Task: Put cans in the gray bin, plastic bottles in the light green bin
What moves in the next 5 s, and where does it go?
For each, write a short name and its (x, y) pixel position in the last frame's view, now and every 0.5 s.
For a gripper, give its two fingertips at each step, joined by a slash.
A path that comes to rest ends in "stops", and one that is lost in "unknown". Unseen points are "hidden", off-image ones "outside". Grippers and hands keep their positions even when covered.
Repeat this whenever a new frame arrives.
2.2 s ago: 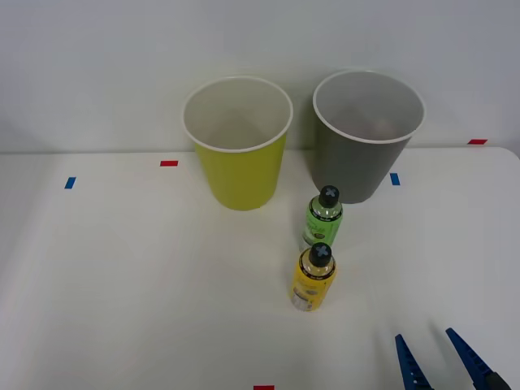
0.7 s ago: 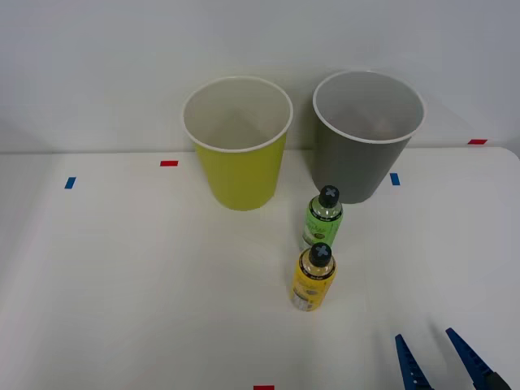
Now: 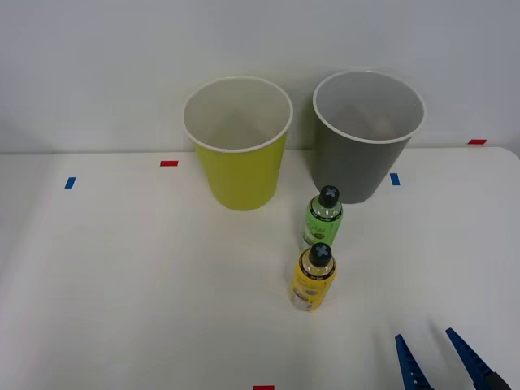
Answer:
robot's right gripper: (402, 341)/(448, 335) (402, 341)/(448, 335) (402, 341)/(448, 335) (404, 353)/(451, 344) (378, 359)/(432, 335) (352, 336)/(404, 313) (340, 331)/(392, 306) (320, 299)/(371, 277) (297, 285)/(346, 263) (285, 280)/(333, 256) (283, 278)/(331, 254)

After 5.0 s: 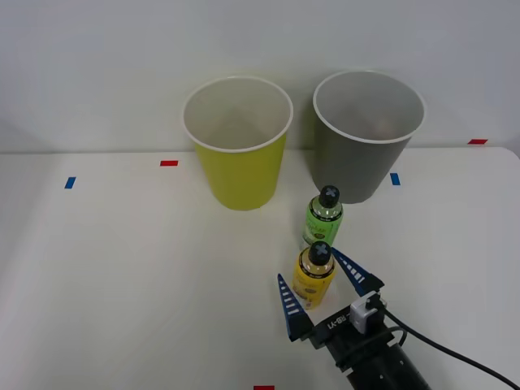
yellow-labeled plastic bottle: (313, 276) (313, 276) (313, 276) (315, 275) (317, 276) (320, 278) (316, 242) (308, 153) (289, 76) (265, 50) (253, 43)
robot's right gripper: (283, 278)/(331, 254) (286, 281)/(334, 256) (280, 277)/(328, 252) (280, 273)/(329, 248) (298, 263)/(316, 254) (305, 272)/(315, 267) (299, 232)/(310, 227) (288, 133)/(300, 130) (275, 58)/(287, 58) (254, 31)/(265, 32) (241, 23)/(252, 24)

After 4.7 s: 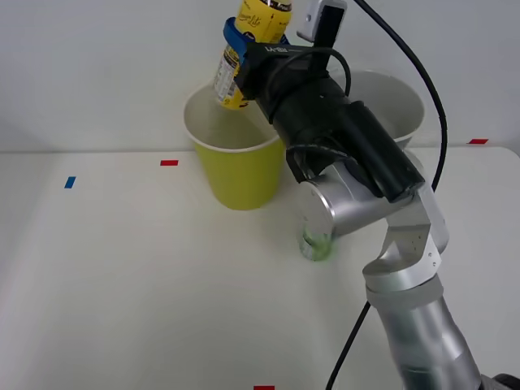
yellow-labeled plastic bottle: (253, 41) (252, 44) (248, 57) (247, 54) (248, 93) (250, 136) (248, 145) stops
robot's right gripper: (242, 22)/(253, 24) (240, 30)/(251, 30) (236, 44)/(246, 44) (228, 44)/(253, 44) (207, 47)/(264, 46) (207, 44)/(265, 43) (207, 44)/(265, 42) (198, 32)/(259, 31) (246, 48)/(307, 50) (313, 138)/(371, 136) (357, 199)/(417, 193)

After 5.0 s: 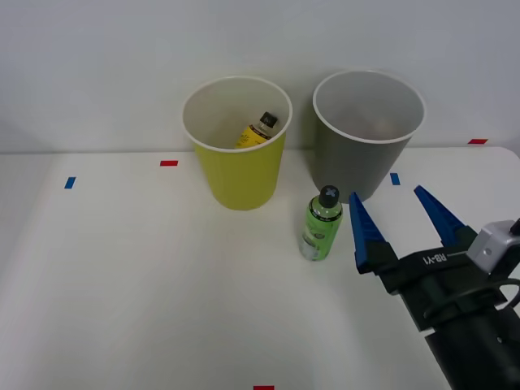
robot's right gripper: (357, 199)/(417, 193) (383, 274)/(447, 269) (390, 322)/(456, 320) (404, 353)/(475, 357) (391, 371)/(455, 369) (375, 383)/(438, 372) (376, 362)/(439, 353) (374, 346)/(428, 336) (381, 329)/(432, 319) (381, 317)/(429, 310) (382, 319)/(431, 312)

